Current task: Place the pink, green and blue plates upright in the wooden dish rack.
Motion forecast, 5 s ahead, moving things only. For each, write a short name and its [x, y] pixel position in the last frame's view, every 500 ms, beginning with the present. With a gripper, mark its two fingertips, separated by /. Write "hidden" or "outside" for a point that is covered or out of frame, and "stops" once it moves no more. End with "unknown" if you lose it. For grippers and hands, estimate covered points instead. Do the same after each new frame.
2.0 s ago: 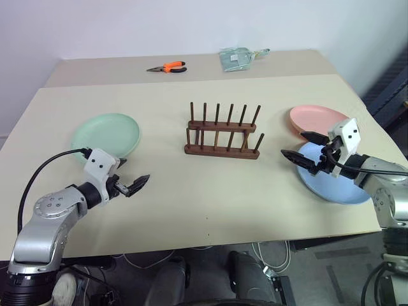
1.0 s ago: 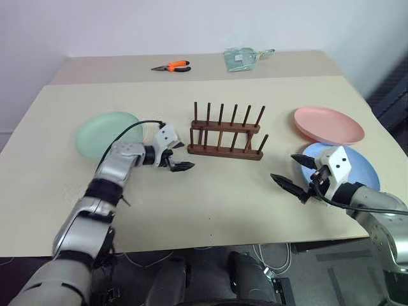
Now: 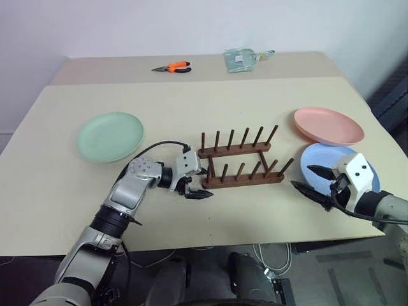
wooden dish rack: [241, 161] [241, 161] [237, 142] [237, 137] stops
pink plate: [329, 126] [329, 126] [329, 126] [328, 124] [326, 122] [337, 50] [287, 86] [278, 108] [277, 113] stops
green plate: [109, 137] [109, 137] [109, 137] [109, 137] [109, 137] [109, 137] [109, 137] [109, 137] [131, 125] [168, 105] [204, 85]
left gripper: [214, 194]/[208, 171] [212, 204]/[209, 195] [216, 175]/[211, 168] [214, 171]/[209, 165] [229, 173]/[224, 165] [223, 171]/[218, 163] [228, 172]/[222, 165] [208, 158]/[189, 144] [176, 120]/[157, 113] [175, 98]/[164, 94] [174, 76]/[170, 75]
right gripper: [291, 181]/[307, 166] [273, 191]/[277, 189] [276, 162]/[284, 153] [299, 149]/[311, 133] [317, 140]/[320, 133] [326, 78]/[330, 76] [289, 104]/[294, 102] [299, 86]/[316, 75] [286, 81]/[304, 76] [251, 94]/[259, 109] [216, 107]/[214, 141]

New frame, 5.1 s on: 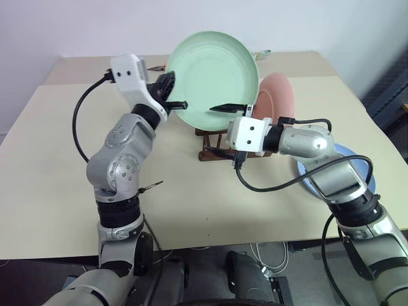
green plate: [212, 81] [226, 86] [238, 90] [250, 94] [244, 115] stops
blue plate: [339, 174] [339, 174] [339, 174] [339, 174] [339, 174] [339, 174] [349, 169] [356, 54] [224, 48] [211, 97] [209, 115]
left gripper: [174, 72]/[171, 71] [186, 102]/[181, 97] [197, 138]/[188, 128] [207, 173]/[194, 159] [212, 180]/[200, 164] [218, 181]/[207, 164] [217, 180]/[206, 163] [213, 174]/[202, 159] [196, 162]/[183, 150] [190, 169]/[178, 156] [191, 168]/[178, 156]
right gripper: [209, 109]/[205, 148] [221, 103]/[219, 128] [234, 98]/[234, 110] [246, 93]/[249, 92] [255, 88]/[270, 75] [305, 170]/[331, 151] [316, 173]/[324, 166] [332, 62]/[340, 59] [224, 13]/[230, 12] [210, 59]/[217, 57] [222, 41]/[242, 31]

